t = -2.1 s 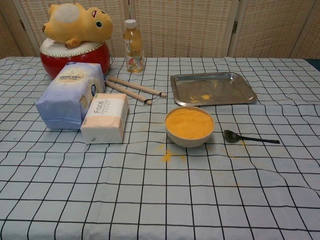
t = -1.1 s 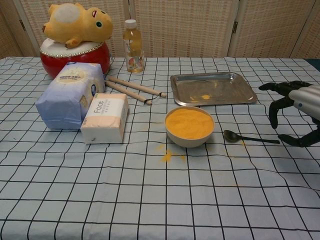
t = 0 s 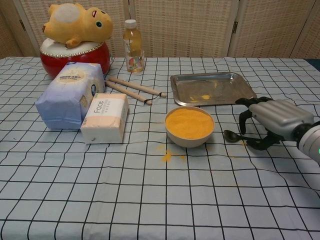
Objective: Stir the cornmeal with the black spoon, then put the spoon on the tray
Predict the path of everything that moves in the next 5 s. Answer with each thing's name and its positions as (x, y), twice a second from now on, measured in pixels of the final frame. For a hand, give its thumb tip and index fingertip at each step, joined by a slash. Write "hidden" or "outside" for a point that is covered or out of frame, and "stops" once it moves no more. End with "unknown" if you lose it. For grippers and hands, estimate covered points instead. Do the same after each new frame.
black spoon: (249, 138) (249, 138) (249, 138) (251, 133) (244, 113) (214, 108) (193, 116) (193, 118) (193, 118) (194, 119) (194, 121)
five-fingered robot hand: (247, 142)/(243, 134) (243, 141)/(241, 136) (244, 141)/(241, 137) (244, 136)/(242, 132) (237, 116)/(234, 113) (209, 110)/(207, 107) (196, 116)/(193, 111) (212, 110)/(207, 102) (219, 109)/(215, 103) (219, 111)/(216, 108) (219, 112)/(217, 109)

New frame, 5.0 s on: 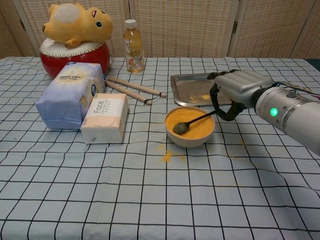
black spoon: (194, 121) (194, 120) (194, 120) (194, 118) (193, 116) (193, 111) (199, 100) (196, 109) (199, 109) (204, 105) (188, 114)
five-fingered robot hand: (219, 112)/(217, 109) (219, 111)/(217, 108) (219, 111)/(216, 106) (218, 111)/(216, 107) (217, 111)/(215, 108) (217, 108)/(215, 105) (223, 91)/(221, 88) (220, 97)/(217, 94) (223, 98)/(221, 95) (228, 93)/(226, 90) (213, 104)/(210, 101)

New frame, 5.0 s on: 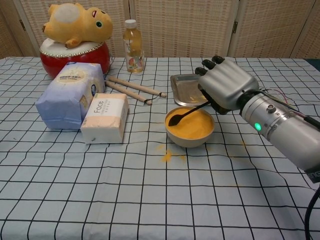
black spoon: (187, 113) (198, 113) (210, 113) (211, 117) (199, 115) (214, 115) (212, 117) (204, 113) (199, 104) (206, 98) (195, 108)
five-fingered robot hand: (212, 104)/(210, 101) (223, 103)/(221, 100) (234, 101)/(231, 98) (235, 105)/(232, 102) (224, 103)/(222, 101) (238, 103)/(236, 101) (236, 106)/(233, 104) (228, 104)/(225, 101) (223, 99)/(221, 95) (231, 94)/(229, 91) (221, 102)/(218, 98)

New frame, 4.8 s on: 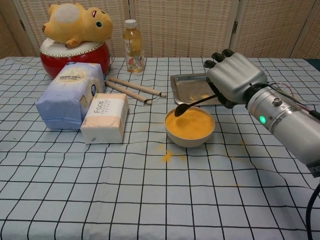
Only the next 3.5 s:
black spoon: (194, 104) (195, 113) (206, 103) (204, 92) (207, 88) (205, 97) stops
five-fingered robot hand: (221, 98)/(218, 94) (221, 107)/(218, 104) (230, 97)/(228, 94) (229, 88)/(227, 85) (230, 87)/(229, 83) (228, 86)/(224, 73) (236, 76)/(231, 45) outside

